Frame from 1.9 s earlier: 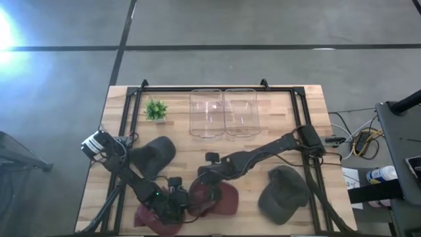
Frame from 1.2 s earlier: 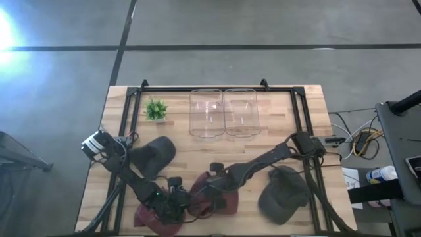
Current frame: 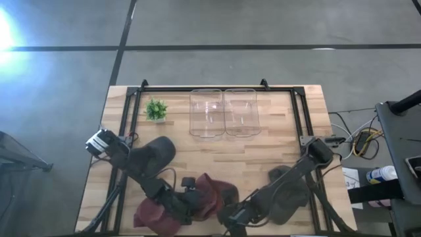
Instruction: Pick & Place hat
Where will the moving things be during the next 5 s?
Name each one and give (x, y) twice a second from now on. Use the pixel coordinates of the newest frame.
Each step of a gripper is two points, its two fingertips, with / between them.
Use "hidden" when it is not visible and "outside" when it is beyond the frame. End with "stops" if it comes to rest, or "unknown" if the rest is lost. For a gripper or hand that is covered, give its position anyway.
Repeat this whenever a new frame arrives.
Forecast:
maroon baseball cap: (212, 196) (218, 194) (224, 193) (228, 193) (227, 192) (225, 191) (221, 190) (217, 187) (214, 175) (217, 147) (228, 120)
robot's left gripper: (204, 199)/(203, 209) (213, 194)/(213, 203) (224, 197)/(224, 206) (220, 192)/(221, 202) (221, 194)/(222, 203) (225, 194)/(225, 203) (221, 187)/(221, 198) (212, 179)/(212, 189) (198, 150)/(200, 161) (186, 151)/(189, 161) (180, 163)/(183, 173)
robot's right gripper: (222, 220)/(220, 210) (222, 220)/(221, 211) (226, 216)/(225, 211) (237, 218)/(235, 210) (240, 210)/(239, 204) (238, 204)/(238, 204) (234, 203)/(234, 203) (228, 200)/(228, 200) (225, 195)/(225, 194) (222, 171)/(223, 171) (236, 135)/(236, 135)

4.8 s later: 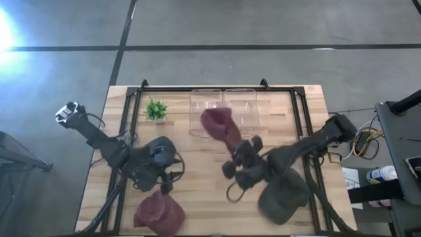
maroon baseball cap: (221, 126) (238, 109) (246, 106) (248, 104) (250, 101) (251, 115) (253, 122) (255, 128) stops
clear plastic bin: (241, 113) (241, 113) (241, 113) (241, 113) (241, 113) (241, 113) (241, 113) (250, 115) stops
robot's left gripper: (181, 162)/(184, 171) (180, 158)/(184, 167) (183, 141)/(189, 149) (185, 141)/(190, 148) (185, 141)/(190, 149) (184, 140)/(190, 148) (182, 142)/(187, 150) (182, 142)/(187, 150) (182, 142)/(187, 150) (182, 144)/(186, 153) (181, 145)/(185, 154)
robot's right gripper: (228, 147)/(228, 147) (242, 123)/(242, 123) (248, 116)/(248, 116) (245, 113)/(245, 113) (257, 112)/(257, 112) (250, 122)/(250, 122) (249, 130)/(249, 130) (248, 136)/(251, 135) (239, 134)/(246, 130) (251, 150)/(252, 141) (259, 151)/(262, 143)

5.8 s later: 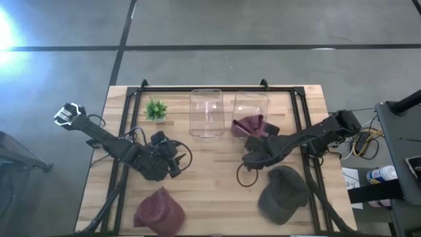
maroon baseball cap: (160, 212) (160, 212) (160, 212) (160, 212) (160, 212) (160, 212) (160, 212) (160, 212) (178, 198) (197, 185) (197, 188)
robot's left gripper: (182, 144)/(186, 153) (182, 144)/(186, 152) (182, 144)/(186, 152) (182, 145)/(186, 154) (166, 165)/(164, 174) (134, 196)/(132, 205) (156, 199)/(156, 206) (142, 209)/(139, 217) (166, 205)/(165, 213) (184, 189)/(185, 196) (182, 194)/(183, 201)
robot's right gripper: (258, 142)/(258, 142) (260, 142)/(260, 142) (246, 147)/(247, 145) (234, 145)/(239, 139) (224, 169)/(226, 160) (214, 197)/(216, 188) (211, 212)/(216, 208) (207, 214)/(212, 211) (205, 209)/(210, 207) (218, 208)/(224, 206) (212, 198)/(217, 198)

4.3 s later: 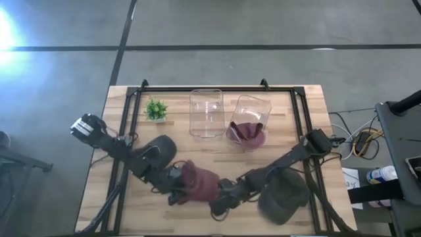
maroon baseball cap: (197, 184) (197, 188) (198, 188) (203, 177) (208, 165) (214, 152) (219, 171) (223, 186) (222, 185) (217, 179) (213, 180)
robot's left gripper: (183, 187)/(185, 194) (181, 193)/(182, 201) (185, 194)/(185, 202) (186, 185)/(186, 194) (173, 174)/(171, 182) (167, 166)/(166, 173) (171, 166)/(173, 173) (195, 164)/(199, 170) (216, 177)/(218, 182) (217, 186)/(218, 193) (214, 186)/(215, 193)
robot's right gripper: (217, 212)/(223, 209) (215, 200)/(221, 199) (206, 194)/(211, 193) (210, 188)/(211, 188) (220, 155)/(220, 155) (230, 156)/(230, 156) (235, 182)/(235, 181) (244, 197)/(244, 197) (239, 191)/(239, 191) (231, 170)/(231, 170) (220, 173)/(220, 173)

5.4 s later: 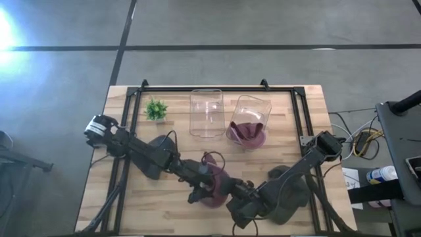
maroon baseball cap: (212, 183) (210, 182) (207, 181) (205, 178) (205, 176) (204, 169) (206, 154) (216, 131) (232, 103) (246, 101) (255, 111)
robot's left gripper: (215, 186)/(213, 194) (214, 185)/(211, 194) (210, 182)/(209, 191) (203, 172)/(202, 180) (186, 165)/(186, 174) (186, 158)/(186, 167) (175, 137)/(177, 146) stops
robot's right gripper: (220, 177)/(220, 177) (219, 180)/(218, 179) (215, 178)/(215, 178) (217, 179)/(216, 178) (217, 177)/(216, 177) (215, 173)/(215, 172) (219, 160)/(219, 159) (220, 142)/(220, 142) (234, 114)/(234, 113) (248, 108)/(248, 108) (261, 121)/(261, 120)

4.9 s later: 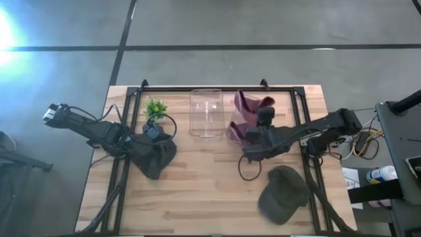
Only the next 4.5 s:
maroon baseball cap: (254, 110) (259, 117) (256, 115) (253, 120) (243, 122) stops
robot's left gripper: (173, 137)/(176, 145) (174, 137)/(177, 145) (174, 136)/(178, 144) (174, 136)/(178, 144) (174, 136)/(178, 144) (174, 136)/(178, 143) (174, 136)/(178, 143) (175, 137)/(179, 144) (175, 143)/(179, 150) (177, 154)/(180, 161)
robot's right gripper: (259, 118)/(259, 117) (262, 123)/(262, 122) (260, 118)/(260, 118) (259, 124)/(259, 124) (249, 128)/(249, 128) (248, 129)/(246, 126) (254, 132)/(251, 127) (256, 147)/(253, 141) (255, 175)/(257, 168) (259, 212)/(262, 207)

